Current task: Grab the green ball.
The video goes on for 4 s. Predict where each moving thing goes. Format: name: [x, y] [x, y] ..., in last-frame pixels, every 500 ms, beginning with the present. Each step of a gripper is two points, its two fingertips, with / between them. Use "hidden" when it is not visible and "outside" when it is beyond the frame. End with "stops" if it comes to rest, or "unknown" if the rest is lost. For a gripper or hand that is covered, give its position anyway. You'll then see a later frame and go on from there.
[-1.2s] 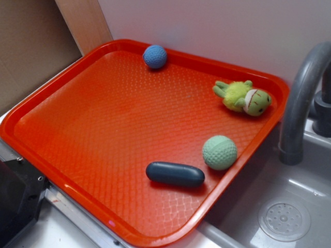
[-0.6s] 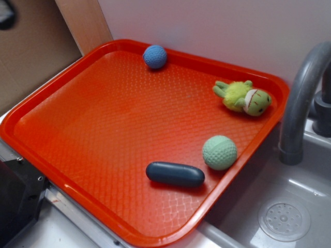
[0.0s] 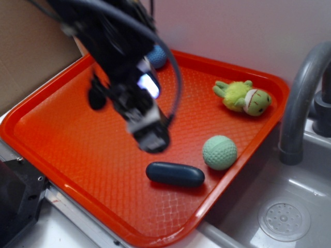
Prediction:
green dimpled ball: [220, 153] [220, 153] [220, 153] [220, 153] [226, 151] [228, 149] [163, 108] [82, 57] [35, 19]
robot's right gripper: [155, 90]/[161, 125] [177, 121]/[188, 159] [184, 130]/[196, 161] [185, 130]/[196, 160] [218, 136]/[233, 167] [231, 143]/[244, 169] [187, 112]/[199, 129] [65, 48]/[83, 43] [40, 29]/[60, 26]

